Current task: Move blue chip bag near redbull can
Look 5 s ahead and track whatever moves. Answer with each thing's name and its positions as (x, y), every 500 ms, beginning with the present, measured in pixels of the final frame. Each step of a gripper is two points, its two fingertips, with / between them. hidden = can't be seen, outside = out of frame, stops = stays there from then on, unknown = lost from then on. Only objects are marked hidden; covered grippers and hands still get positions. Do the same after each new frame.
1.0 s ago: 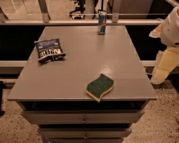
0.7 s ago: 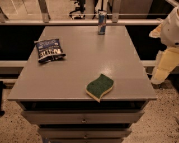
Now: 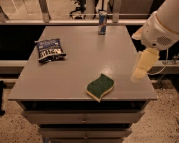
blue chip bag: (50, 51) (50, 51) (50, 51) (50, 51) (50, 51) (50, 51) (50, 51) (49, 51) (48, 51) (53, 48) (67, 43)
robot gripper with yellow fingers: (135, 80)/(133, 37) (105, 76)/(108, 35) (95, 75)/(99, 35) (85, 69)/(90, 32) (60, 64)/(68, 29) (50, 64)/(60, 32) (41, 64)/(52, 35) (42, 62)/(51, 39) (44, 58)/(50, 45) (52, 52)/(53, 48) (67, 43)/(68, 40)

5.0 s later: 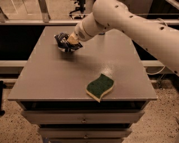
blue chip bag: (67, 43) (81, 39) (94, 36) (107, 33) (119, 33) (119, 31) (119, 29) (116, 30) (113, 34) (111, 33) (111, 33)
robot gripper with yellow fingers: (67, 43)/(68, 40) (79, 40)/(81, 37) (92, 36)/(93, 33) (104, 33)/(105, 31) (116, 32)/(116, 30) (117, 31)/(117, 29) (116, 28)/(117, 26) (113, 30)/(115, 26) (108, 35)/(113, 26) (104, 39)/(113, 22) (112, 37)/(123, 23)

